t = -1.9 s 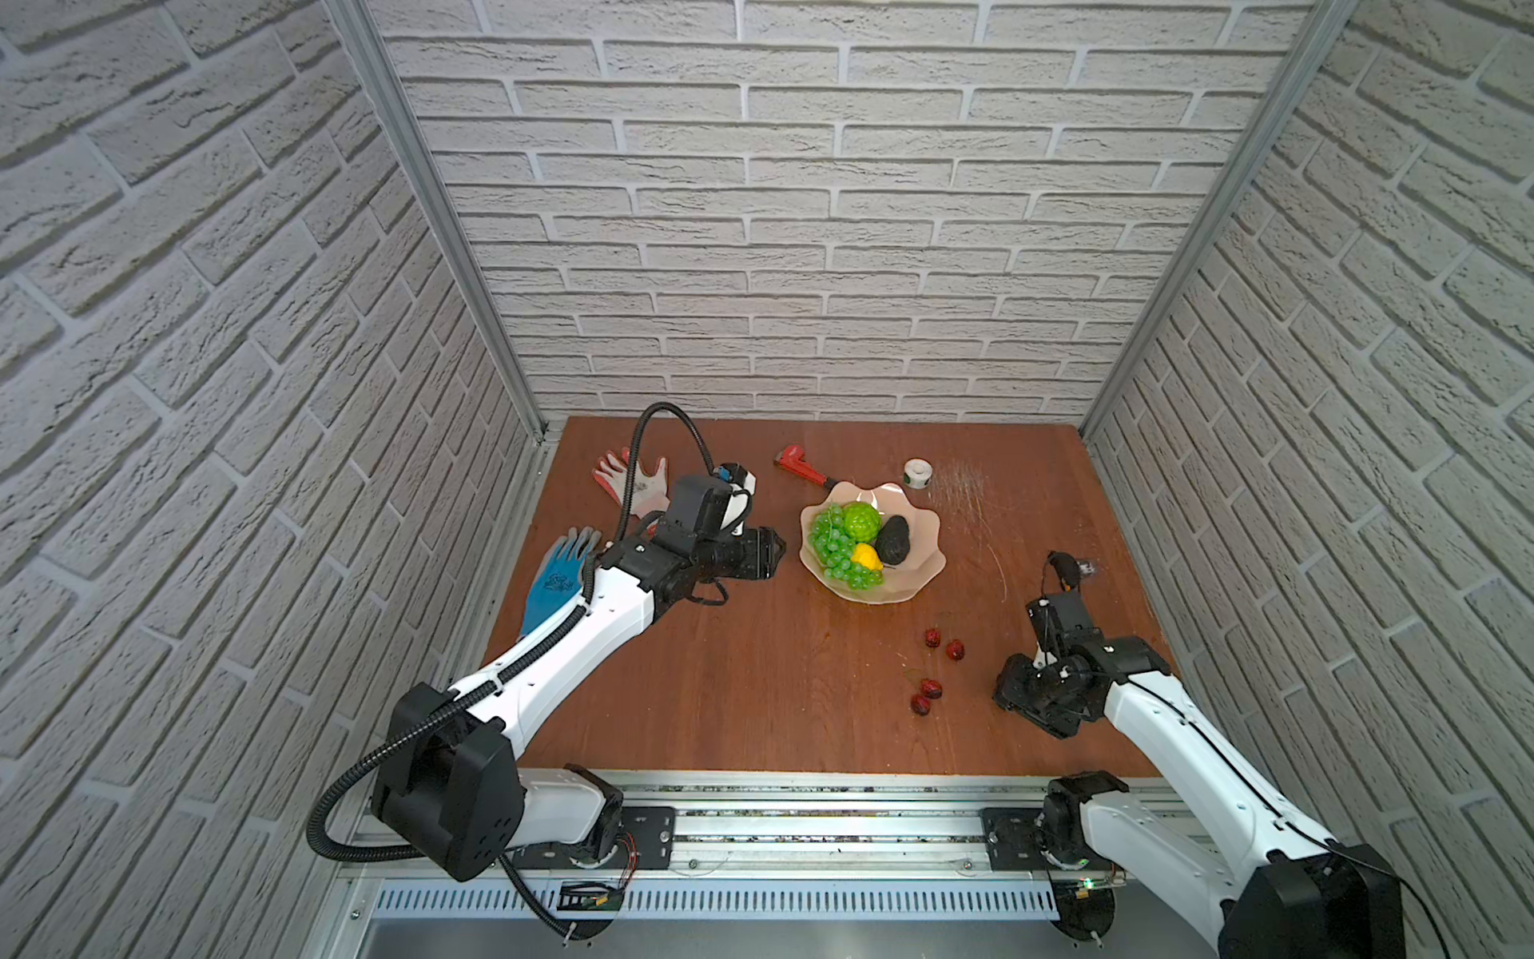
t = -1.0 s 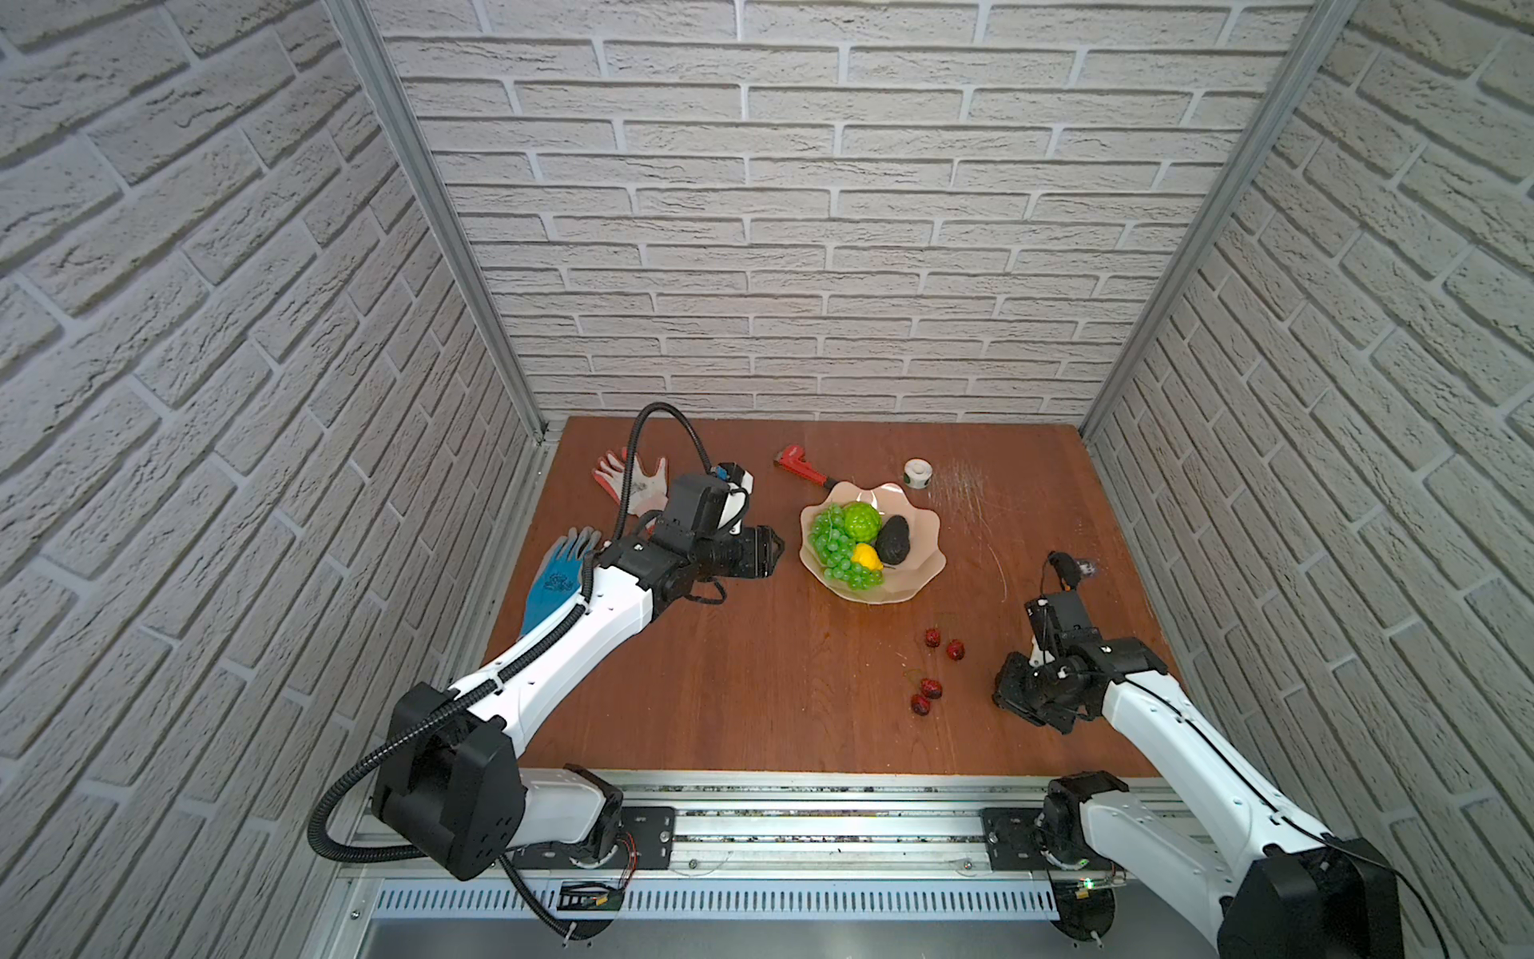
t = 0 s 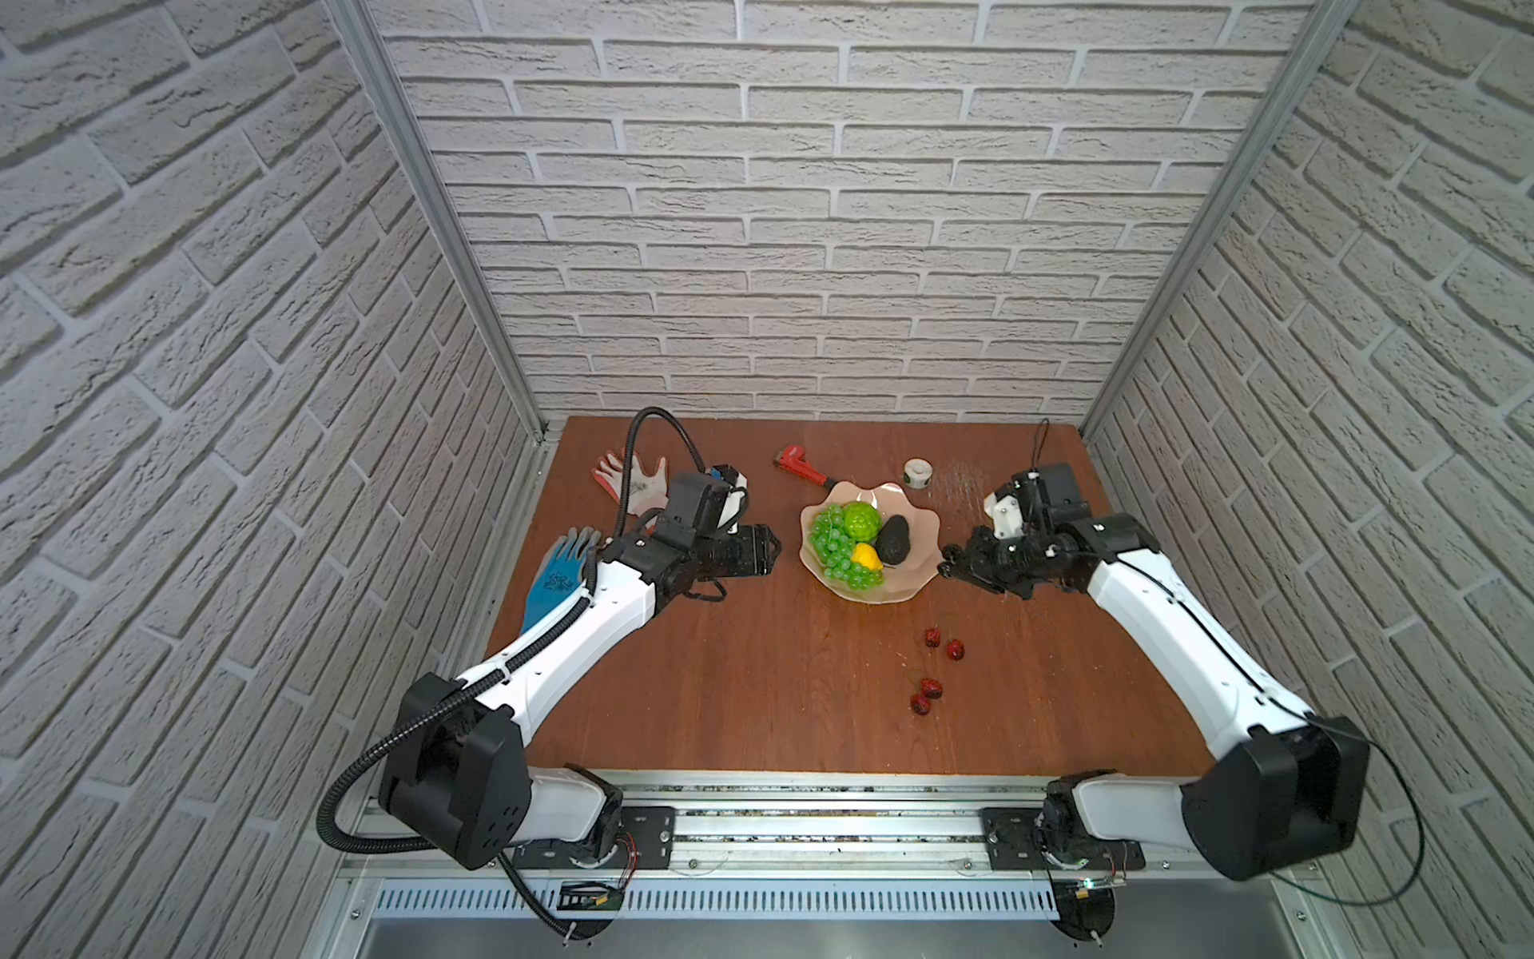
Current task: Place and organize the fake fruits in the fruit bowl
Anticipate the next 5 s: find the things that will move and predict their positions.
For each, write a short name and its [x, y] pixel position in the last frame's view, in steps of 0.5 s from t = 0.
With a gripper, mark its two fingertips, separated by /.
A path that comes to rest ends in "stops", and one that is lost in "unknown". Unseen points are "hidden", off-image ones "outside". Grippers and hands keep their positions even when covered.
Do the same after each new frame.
small dark round fruit: [944, 568] [896, 563] [891, 570] [889, 578] [889, 578] hidden hidden hidden hidden hidden hidden
pair of red cherries: [925, 695] [925, 695] [925, 695] [925, 695] [925, 695] [925, 695] [925, 695] [925, 695] [923, 706] [923, 726] [923, 731]
left gripper: [779, 539]/[774, 566] [781, 530]/[777, 556] [780, 530]/[775, 556] [785, 532]/[779, 560] [828, 569]/[818, 595] [904, 652]/[889, 674] [920, 661]/[900, 676] [936, 671]/[910, 678] [935, 682]/[909, 687] stops
right gripper: [944, 559]/[949, 578] [896, 554]/[904, 571] [886, 557]/[895, 576] [906, 552]/[913, 573] [921, 558]/[929, 580] [955, 615]/[962, 636] stops

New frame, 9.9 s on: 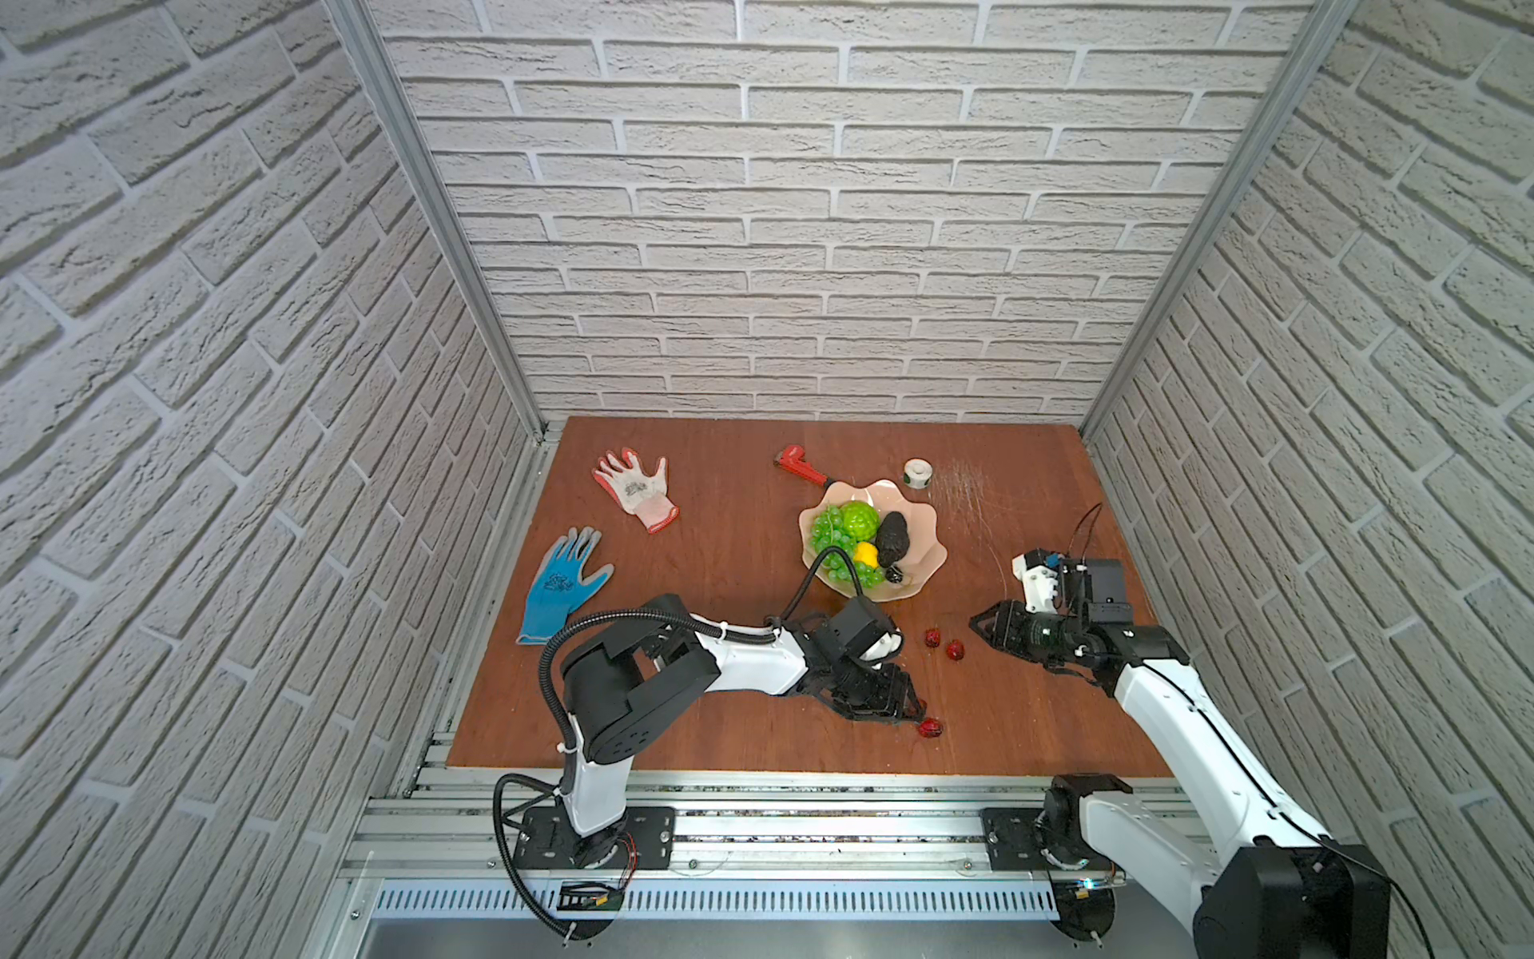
pair of red cherries: [923, 717] [924, 718] [924, 714] [922, 698] [919, 641] [912, 567] [897, 575] stops
left gripper: [925, 707]/[911, 724] [924, 714]/[916, 724] [918, 718]/[913, 724] [915, 708]/[911, 713] [916, 652]/[911, 657] [907, 577]/[902, 581] [895, 577]/[890, 582] [894, 559]/[885, 574] [882, 548]/[872, 571] [847, 556]/[840, 580] [831, 554]/[824, 578]
right gripper: [968, 619]/[978, 635] [968, 619]/[978, 635] [970, 619]/[978, 635] [971, 616]/[978, 633] [971, 602]/[978, 619] [969, 570]/[976, 587] [966, 570]/[973, 587] [967, 571]/[975, 587] [964, 585]/[971, 602] [944, 613]/[952, 630] [939, 617]/[946, 634]

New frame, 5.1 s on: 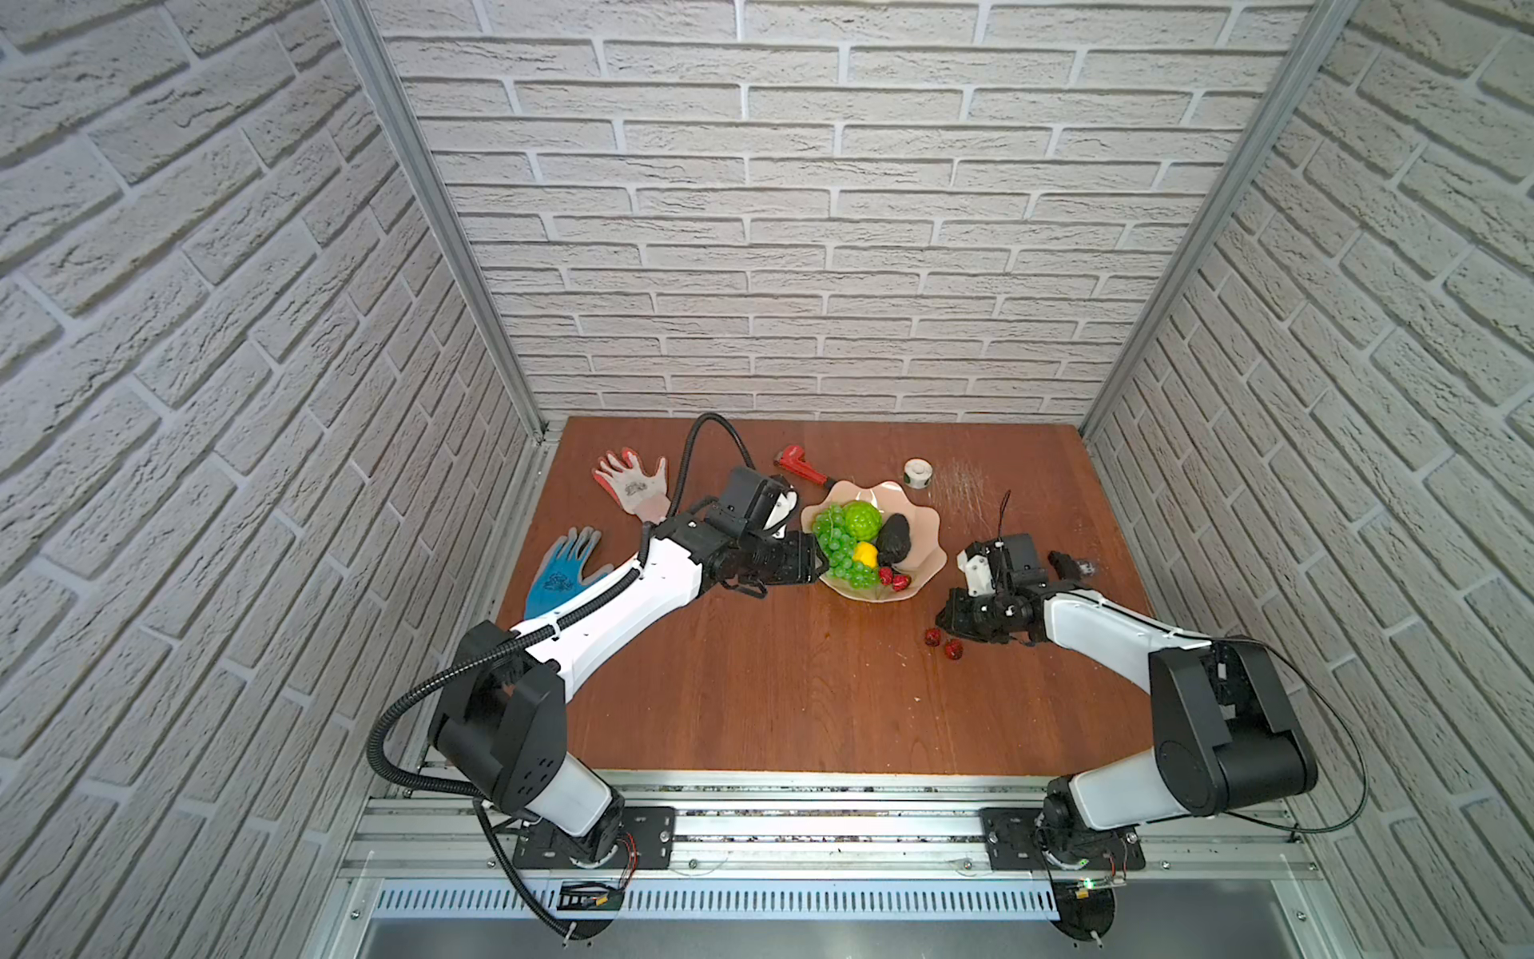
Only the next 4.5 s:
pair of red cherries: [942, 643] [939, 621] [943, 574] [926, 565] stops
left gripper: [827, 554]/[820, 578] [821, 553]/[814, 577] [807, 550]/[802, 576] [786, 552]/[781, 579] [774, 550]/[769, 577] [766, 546]/[762, 573] [732, 546]/[730, 575] [664, 578]/[661, 609] [643, 584]/[641, 612] [645, 571]/[642, 599]
right gripper: [937, 619]/[944, 635] [940, 601]/[943, 608] [947, 553]/[949, 560] [929, 546]/[931, 553] [917, 544]/[921, 556] [914, 518]/[919, 539] [934, 501]/[938, 527] [975, 555]/[978, 590] [962, 580]/[964, 614] [959, 573]/[959, 604]

